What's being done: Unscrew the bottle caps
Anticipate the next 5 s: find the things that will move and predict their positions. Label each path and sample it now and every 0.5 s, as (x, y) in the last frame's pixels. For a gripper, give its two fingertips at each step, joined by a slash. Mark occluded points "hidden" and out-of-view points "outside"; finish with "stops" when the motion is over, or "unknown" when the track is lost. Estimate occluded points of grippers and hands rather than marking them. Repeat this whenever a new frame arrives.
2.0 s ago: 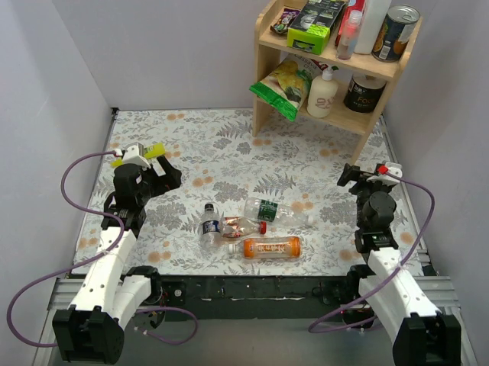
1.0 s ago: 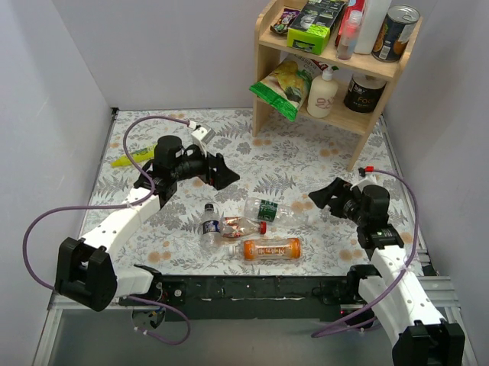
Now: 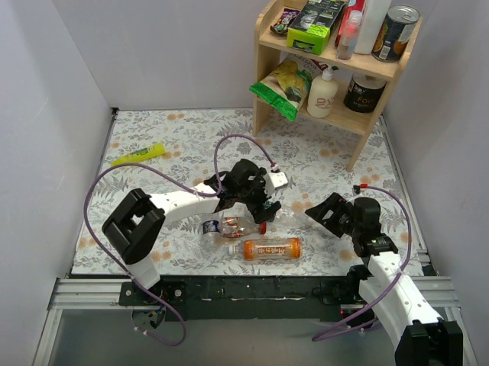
clear bottle with green label: (275, 213) (275, 196) (275, 179) (275, 175) (275, 175) (275, 175) (276, 175) (276, 176) (277, 177) (276, 177) (267, 185)
white and green bottle cap: (310, 220) (305, 189) (300, 159) (296, 147) (296, 148) hidden hidden hidden hidden hidden (289, 149)
small clear bottle with black cap: (210, 227) hidden hidden (182, 197) (182, 184) (183, 171) (186, 158) (190, 147) (194, 136) (200, 124) (206, 114)
robot's left gripper: (264, 194)/(274, 216) (269, 207)/(274, 221) (266, 181)/(275, 191) (265, 185)/(275, 194) (265, 186)/(275, 195) (266, 186)/(276, 195) (267, 187)/(277, 195) (268, 188)/(277, 197) (268, 189)/(278, 198) (270, 188)/(278, 197) (271, 198)/(270, 207)
robot's right gripper: (307, 211)/(320, 220) (308, 209)/(321, 218) (314, 175)/(328, 182) (296, 141)/(308, 146) (290, 140)/(302, 146) (291, 143)/(302, 148) (291, 145)/(300, 149) (292, 144)/(302, 149) (294, 145)/(303, 148) (295, 143)/(299, 143) (285, 149)/(287, 143)

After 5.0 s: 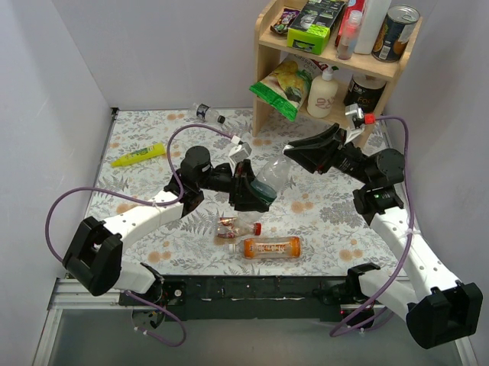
clear bottle with green label: (266, 185) (267, 187) (268, 175) (271, 172) (272, 176) (273, 179) (273, 179) (274, 178) (274, 181) (271, 191) (272, 193)
white and green bottle cap: (289, 149) (289, 153) (287, 141) (290, 141) hidden hidden hidden hidden hidden (297, 160) (300, 160)
robot's left gripper: (271, 200)/(270, 208) (271, 202)/(269, 211) (270, 187)/(273, 196) (268, 185)/(277, 193) (264, 186)/(274, 195) (265, 189)/(276, 199) (265, 190)/(275, 200) (267, 191)/(277, 201) (272, 192)/(275, 202) (274, 208)/(270, 216) (275, 207)/(270, 216)
robot's right gripper: (285, 150)/(287, 144) (286, 156)/(289, 148) (288, 155)/(301, 141) (296, 142)/(309, 140) (288, 145)/(301, 147) (287, 146)/(299, 149) (287, 147)/(296, 149) (287, 148)/(293, 149) (288, 146)/(293, 143) (289, 159)/(291, 152) (294, 163)/(297, 155)

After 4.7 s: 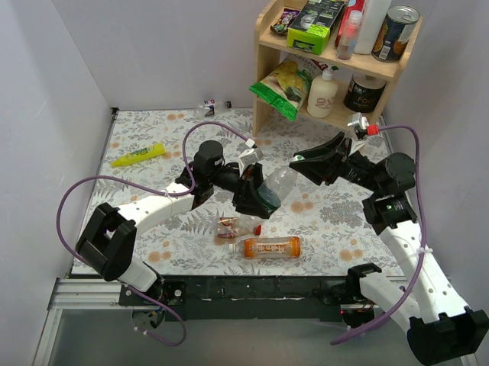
clear bottle with green label: (270, 194) (273, 193) (277, 190) (277, 191) (260, 164) (247, 143) (247, 143) (247, 143) (249, 144) (263, 160) (279, 178)
white and green bottle cap: (298, 160) (302, 161) (308, 161) (313, 152) hidden hidden hidden hidden hidden hidden (336, 194)
robot's left gripper: (275, 208)/(270, 216) (274, 208)/(269, 217) (277, 200)/(275, 210) (275, 204)/(275, 213) (247, 170)/(257, 177) (243, 160)/(254, 167) (243, 159)/(254, 166) (243, 160)/(254, 167) (244, 160)/(255, 167) (259, 174)/(268, 184) (271, 188)/(278, 200)
robot's right gripper: (291, 161)/(294, 153) (294, 164)/(297, 157) (300, 161)/(305, 154) (304, 153)/(311, 147) (330, 147)/(339, 148) (313, 186)/(321, 188) (327, 191)/(335, 194) (329, 190)/(342, 196) (328, 190)/(343, 197) (320, 151)/(340, 156) (291, 143)/(305, 140)

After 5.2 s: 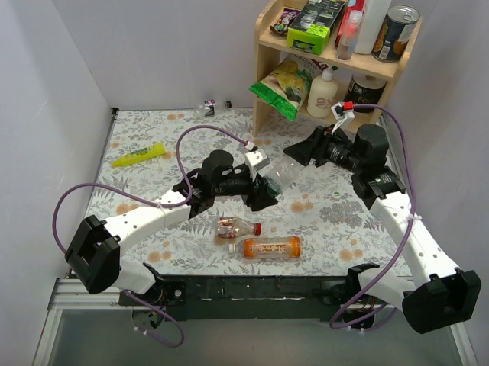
clear bottle with green label: (279, 178) (288, 169) (316, 155) (333, 153) (336, 160) (338, 165) (339, 165) stops
robot's left gripper: (270, 188)/(278, 201) (265, 181)/(280, 200) (251, 168)/(269, 184) (245, 165)/(263, 178) (245, 166)/(264, 178) (245, 166)/(264, 179) (245, 166)/(264, 179) (224, 152)/(244, 152) (201, 142)/(210, 121) (203, 129)/(208, 108) (203, 117)/(206, 98)
robot's right gripper: (285, 149)/(295, 146) (289, 147)/(295, 146) (328, 129)/(338, 129) (340, 128)/(350, 129) (342, 137)/(351, 138) (341, 140)/(352, 141) (336, 140)/(359, 141) (339, 135)/(365, 137) (352, 120)/(381, 124) (350, 113)/(379, 116) (351, 113)/(380, 114)

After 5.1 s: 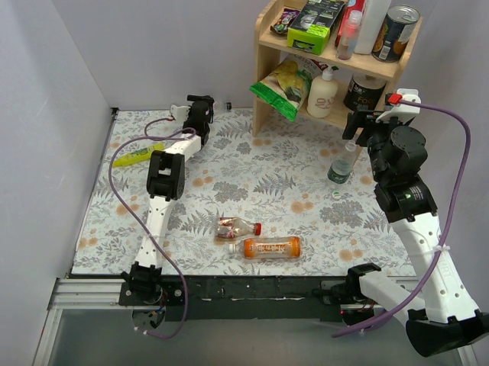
robot's left gripper: (203, 116)/(206, 97) (203, 116)/(204, 109) (200, 127)/(202, 111) (204, 112)/(205, 96) (205, 108)/(206, 97) (202, 113)/(202, 112) (198, 124)/(198, 121) (207, 111)/(207, 99) (209, 111)/(210, 101) (212, 112)/(212, 108) (212, 114)/(212, 113)
robot's right gripper: (351, 113)/(380, 114) (352, 113)/(382, 114) (350, 113)/(380, 114) (348, 115)/(377, 116) (349, 115)/(377, 115) (348, 115)/(376, 115) (346, 118)/(373, 118) (342, 120)/(370, 120) stops

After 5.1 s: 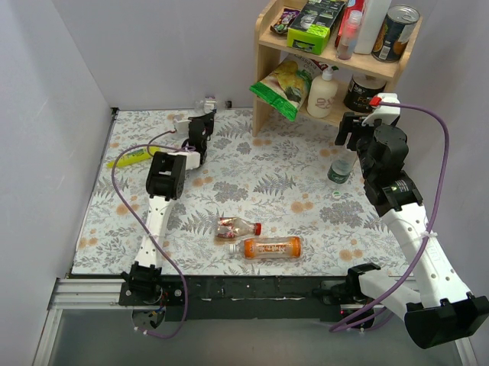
small clear bottle with black cap: (212, 105) (207, 118) (202, 137) (204, 162) (208, 177) (208, 183) (208, 184) (212, 185) (219, 179) (231, 176) (256, 217)
robot's left gripper: (212, 115)/(212, 115) (209, 131)/(209, 131) (204, 155)/(204, 155) (211, 177)/(211, 176) (217, 196)/(226, 180) (219, 146)/(241, 149) (207, 161)/(225, 175) (204, 170)/(221, 184) (205, 178)/(217, 186) (220, 156)/(236, 166) (239, 171)/(259, 184)
robot's right gripper: (342, 122)/(369, 122) (341, 122)/(368, 122) (332, 129)/(355, 129) (319, 156)/(339, 156) (321, 166)/(341, 165) (320, 168)/(339, 167) (320, 172)/(339, 171) (318, 173)/(336, 172) (317, 173)/(333, 171) (288, 156)/(301, 153) (276, 152)/(288, 151)

